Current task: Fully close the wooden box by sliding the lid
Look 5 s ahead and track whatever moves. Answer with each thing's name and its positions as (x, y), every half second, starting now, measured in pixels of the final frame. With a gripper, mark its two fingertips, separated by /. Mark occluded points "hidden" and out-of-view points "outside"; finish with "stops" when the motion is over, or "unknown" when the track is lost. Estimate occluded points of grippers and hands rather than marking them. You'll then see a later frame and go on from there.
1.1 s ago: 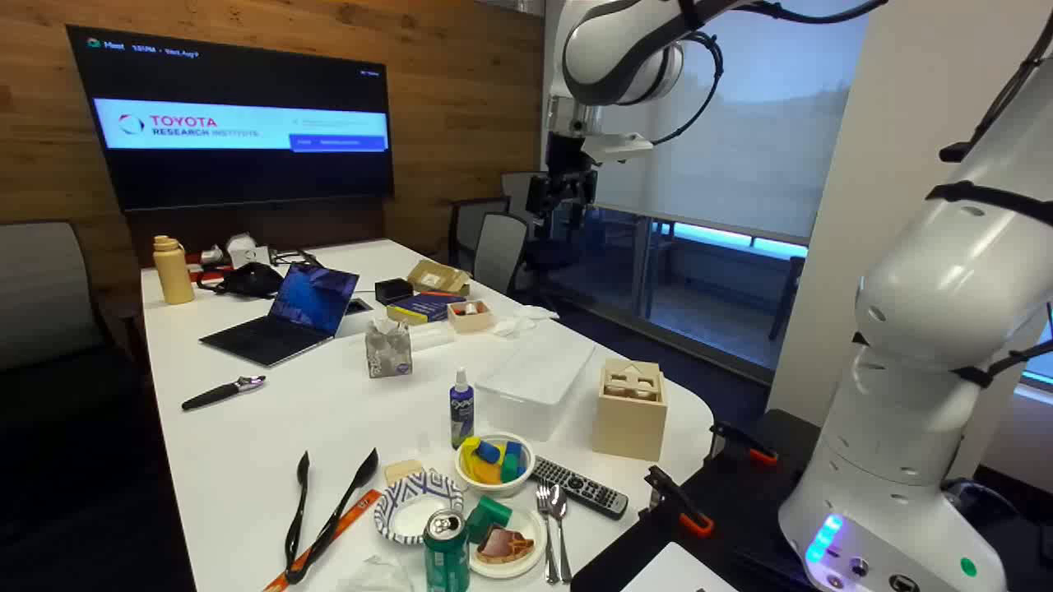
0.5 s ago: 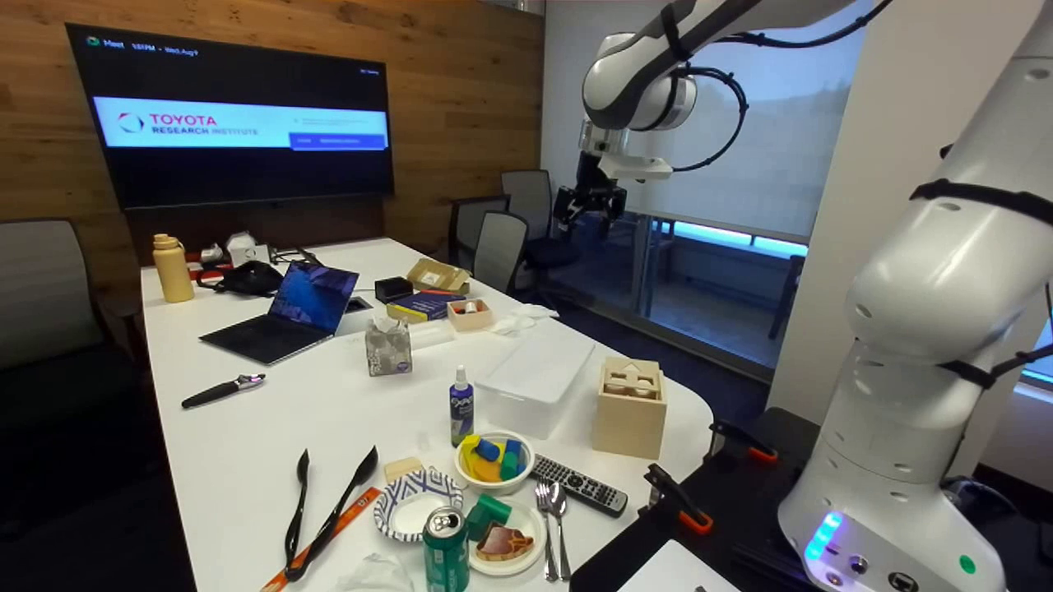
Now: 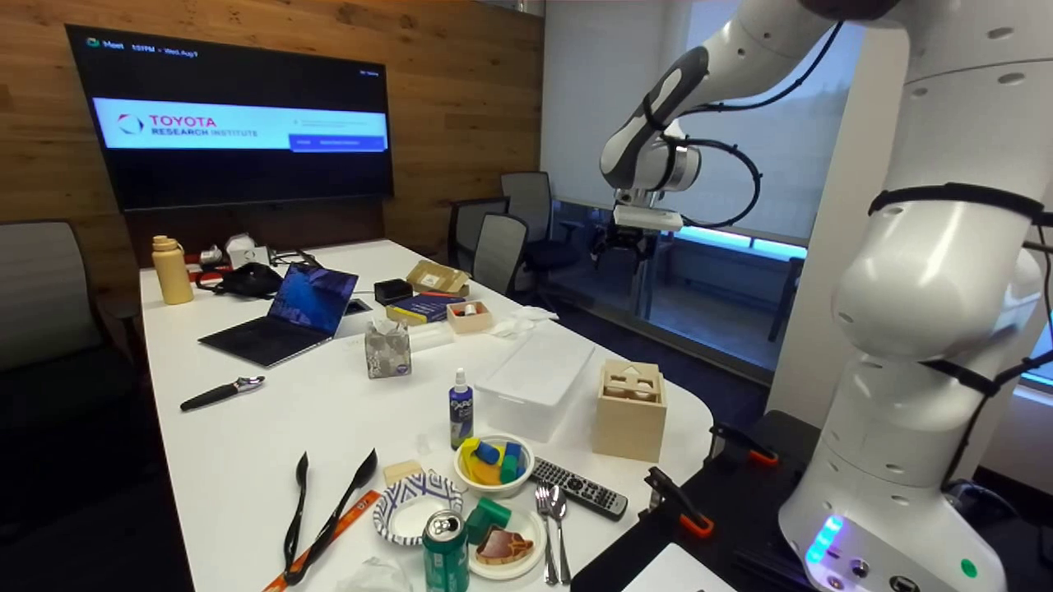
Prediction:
gripper: (631, 272)/(596, 268) (627, 317)/(593, 307) (631, 349)/(600, 337) (635, 357)/(604, 345) (637, 357)/(606, 345) (629, 361)/(598, 350) (632, 367)/(599, 357) (630, 363)/(596, 354) (632, 356)/(598, 348) (635, 370)/(601, 363) (633, 371)/(599, 364)

